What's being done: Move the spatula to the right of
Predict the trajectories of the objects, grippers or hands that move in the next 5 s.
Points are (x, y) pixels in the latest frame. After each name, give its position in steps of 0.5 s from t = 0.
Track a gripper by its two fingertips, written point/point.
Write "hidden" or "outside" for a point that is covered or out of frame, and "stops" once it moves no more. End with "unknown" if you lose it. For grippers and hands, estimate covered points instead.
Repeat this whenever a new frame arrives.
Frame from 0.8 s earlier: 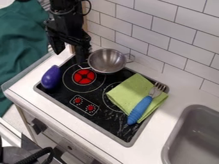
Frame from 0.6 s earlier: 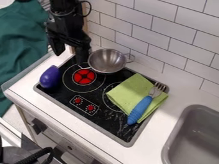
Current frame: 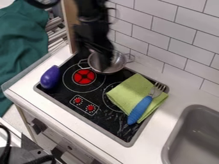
blue-handled fork spatula: (145, 104) (145, 104) (145, 104) (145, 104) (145, 104) (144, 103) (143, 97) (142, 91) (116, 93) (86, 90) (65, 87)
black robot gripper: (82, 59)/(104, 70) (114, 81)/(136, 98) (120, 92)/(143, 106) (126, 100)/(151, 113) (128, 103)/(153, 116) (133, 106)/(145, 113) (133, 100)/(145, 107) (133, 94)/(145, 101) (106, 94)/(118, 101) (75, 93)/(86, 99) (52, 92)/(64, 97)

